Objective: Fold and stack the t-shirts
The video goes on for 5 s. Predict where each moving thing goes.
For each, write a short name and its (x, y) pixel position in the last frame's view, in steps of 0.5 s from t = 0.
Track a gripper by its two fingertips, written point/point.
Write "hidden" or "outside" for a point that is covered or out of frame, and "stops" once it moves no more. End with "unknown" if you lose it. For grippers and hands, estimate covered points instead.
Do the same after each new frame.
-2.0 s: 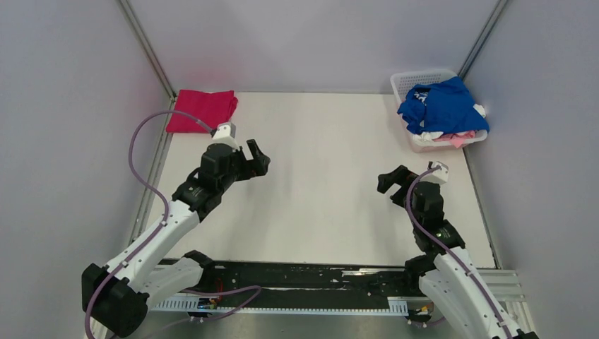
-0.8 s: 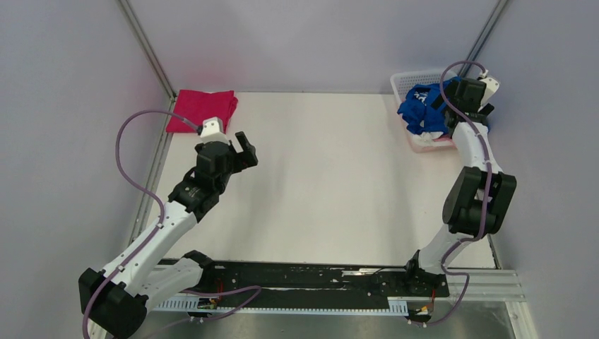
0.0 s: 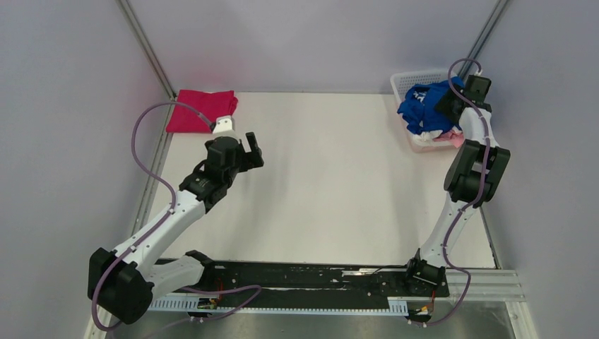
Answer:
blue printed t-shirt: (438, 106) (437, 106) (436, 106) (437, 108) (438, 110) (433, 100) (400, 74) (308, 142) (322, 167) stops
robot's left gripper: (233, 155)/(259, 150) (235, 155)/(261, 150) (236, 155)/(262, 150) (236, 155)/(262, 151) (236, 156)/(262, 152) (236, 155)/(262, 151) (235, 155)/(261, 150) (236, 158)/(261, 152) (252, 178)/(275, 174) (270, 191)/(290, 187) (287, 180)/(288, 180)
robot's right gripper: (437, 109)/(449, 117) (442, 104)/(446, 106) (449, 104)/(454, 106) (448, 112)/(454, 114) (462, 116)/(465, 116) (458, 74)/(459, 75) (426, 38)/(428, 38) (326, 113)/(328, 113) (357, 152)/(382, 160) (347, 185)/(371, 189) (339, 205)/(362, 207)

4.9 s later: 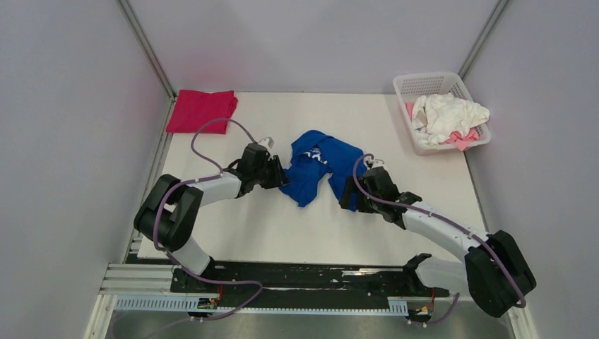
blue printed t-shirt: (323, 169) (314, 168) (299, 161) (296, 148) (293, 183) (293, 205) (295, 206) (295, 204) (299, 185) (304, 173) (304, 175)
robot's left gripper: (284, 182)/(289, 181) (277, 176)/(277, 176) (246, 128)/(246, 128) (178, 78)/(178, 78) (124, 76)/(124, 76) (230, 105)/(239, 104) (236, 137)/(261, 132) (244, 212)/(267, 204) (260, 162)/(281, 153) (271, 139)/(291, 133) (235, 191)/(260, 182)
robot's right gripper: (340, 201)/(364, 204) (341, 197)/(348, 199) (380, 158)/(380, 158) (444, 101)/(445, 101) (499, 105)/(500, 105) (400, 149)/(404, 150) (382, 153)/(407, 165) (347, 161)/(370, 168) (344, 171)/(364, 179) (340, 197)/(364, 203) (357, 184)/(382, 193)

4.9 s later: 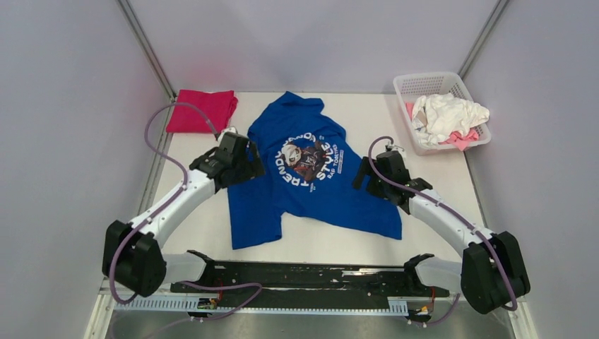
blue printed t-shirt: (304, 175) (304, 175) (304, 175) (304, 175) (304, 174) (304, 173) (304, 173) (304, 172) (309, 158) (316, 147) (303, 163)
robot's left gripper: (237, 181)/(262, 172) (228, 239)/(249, 229) (231, 246)/(250, 238) (238, 241)/(256, 233) (246, 239)/(250, 237) (253, 233)/(253, 233) (258, 225)/(258, 225) (257, 224)/(257, 224) (255, 187)/(255, 187) (225, 119)/(225, 119) (172, 70)/(172, 70)
robot's right gripper: (354, 182)/(379, 191) (367, 184)/(391, 195) (371, 184)/(396, 196) (376, 182)/(400, 195) (378, 182)/(402, 196) (382, 190)/(405, 206) (386, 214)/(403, 233) (390, 225)/(398, 234) (396, 195)/(396, 196) (431, 149)/(431, 149) (475, 146)/(475, 147)

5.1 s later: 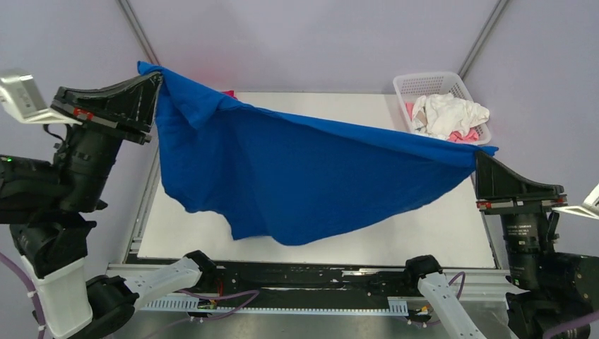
blue printed t-shirt: (299, 167) (313, 190) (314, 203) (315, 198) (315, 197) (315, 197) (312, 199) stops
robot's left gripper: (163, 68)/(163, 68) (195, 67)/(195, 67) (249, 107)/(249, 107) (265, 103)/(265, 103) (262, 95)/(285, 95) (253, 154)/(276, 149) (240, 182)/(262, 173) (232, 183)/(255, 173) (260, 141)/(281, 132) (263, 136)/(282, 126) (260, 145)/(280, 136)
robot's right gripper: (479, 149)/(480, 149) (457, 138)/(457, 139) (403, 151)/(403, 151) (399, 141)/(400, 141) (384, 122)/(405, 137) (359, 167)/(381, 179) (363, 183)/(383, 198) (364, 188)/(385, 203) (368, 150)/(388, 165) (369, 139)/(388, 153) (372, 138)/(391, 153)

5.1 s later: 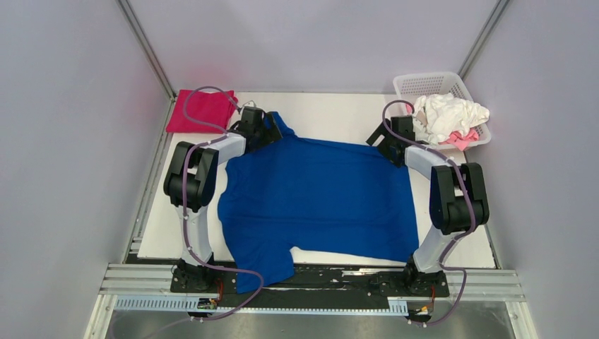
robot's left gripper: (260, 145)/(280, 136) (260, 145)/(280, 136) (259, 147)/(279, 138) (262, 139)/(282, 130) (267, 133)/(286, 123) (275, 128)/(292, 117) (294, 101)/(306, 88) (289, 112)/(305, 101) (268, 121)/(285, 109) (277, 129)/(292, 116) (286, 123)/(298, 109)
robot's right gripper: (371, 142)/(390, 157) (368, 131)/(386, 146) (368, 104)/(387, 117) (352, 125)/(375, 133) (348, 162)/(371, 170) (348, 163)/(370, 171) stops

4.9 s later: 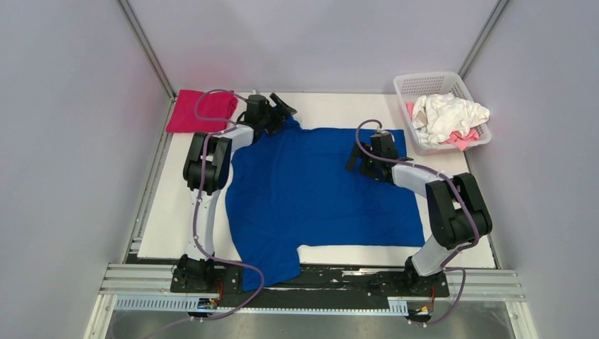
blue printed t-shirt: (316, 191) (317, 190) (317, 189) (316, 188) (315, 188) (309, 183) (307, 171) stops
robot's left gripper: (284, 125)/(296, 111) (297, 114)/(308, 101) (312, 107)/(325, 94) (272, 121)/(296, 116) (254, 171)/(277, 167) (246, 152)/(266, 143) (245, 142)/(265, 133) (246, 154)/(267, 145) (240, 213)/(266, 208) (240, 253)/(261, 250) (251, 251)/(262, 249)
robot's right gripper: (347, 167)/(369, 174) (347, 167)/(369, 174) (347, 166)/(370, 174) (362, 160)/(387, 169) (368, 180)/(393, 190) (366, 166)/(389, 176) (367, 145)/(389, 155) (366, 149)/(389, 159) (377, 169)/(399, 184) stops

